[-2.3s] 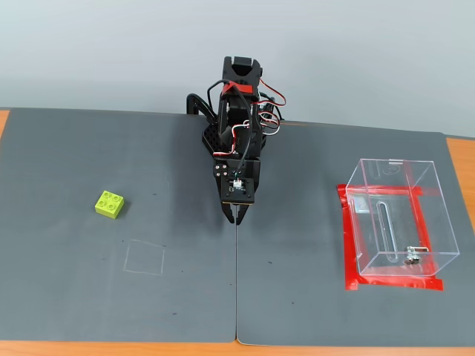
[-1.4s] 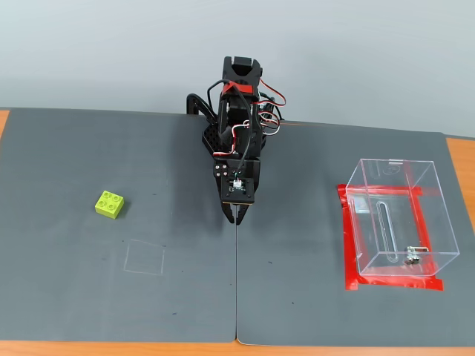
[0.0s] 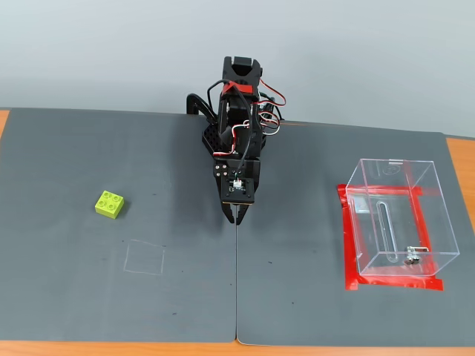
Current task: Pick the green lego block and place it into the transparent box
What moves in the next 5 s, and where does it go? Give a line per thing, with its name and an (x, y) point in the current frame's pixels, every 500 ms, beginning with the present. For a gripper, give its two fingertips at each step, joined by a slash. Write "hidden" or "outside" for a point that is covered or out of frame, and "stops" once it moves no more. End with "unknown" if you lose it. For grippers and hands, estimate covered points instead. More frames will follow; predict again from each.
gripper: (232, 224)/(232, 224) (231, 224)/(231, 224) (232, 222)/(231, 222) (231, 217)/(231, 217) (175, 202)/(175, 202) (129, 165)/(129, 164) (115, 160)/(105, 149) (101, 174)/(86, 160) (110, 186)/(105, 171) (97, 194)/(101, 179) (90, 212)/(97, 194)

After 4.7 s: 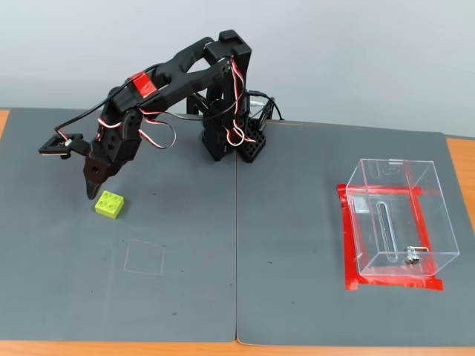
green lego block: (109, 205) (109, 205) (109, 205) (109, 204) (109, 203) (102, 208) (99, 210) (140, 217) (239, 214) (339, 196) (392, 182)
gripper: (91, 200)/(98, 183) (95, 218)/(101, 200) (101, 221)/(107, 202) (110, 225)/(115, 205) (110, 223)/(114, 212) (104, 224)/(106, 212) (96, 225)/(94, 213) (143, 237)/(129, 228) (247, 227)/(228, 226) (351, 201)/(336, 208) (398, 180)/(391, 191)

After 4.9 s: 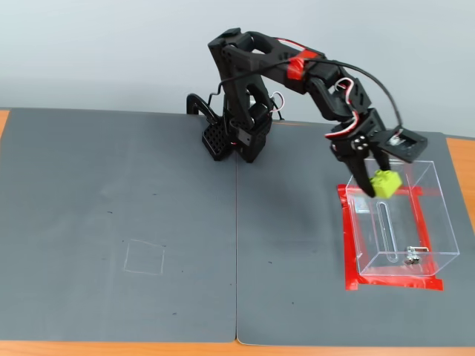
green lego block: (385, 183) (417, 177) (410, 196) (403, 216) stops
gripper: (388, 185)/(380, 195) (419, 177)/(414, 188) (423, 178)/(417, 193) (423, 178)/(416, 196) (417, 187)/(415, 190) (348, 209)/(348, 209) (261, 215)/(261, 215) (237, 217)/(237, 217) (236, 227)/(236, 227) stops

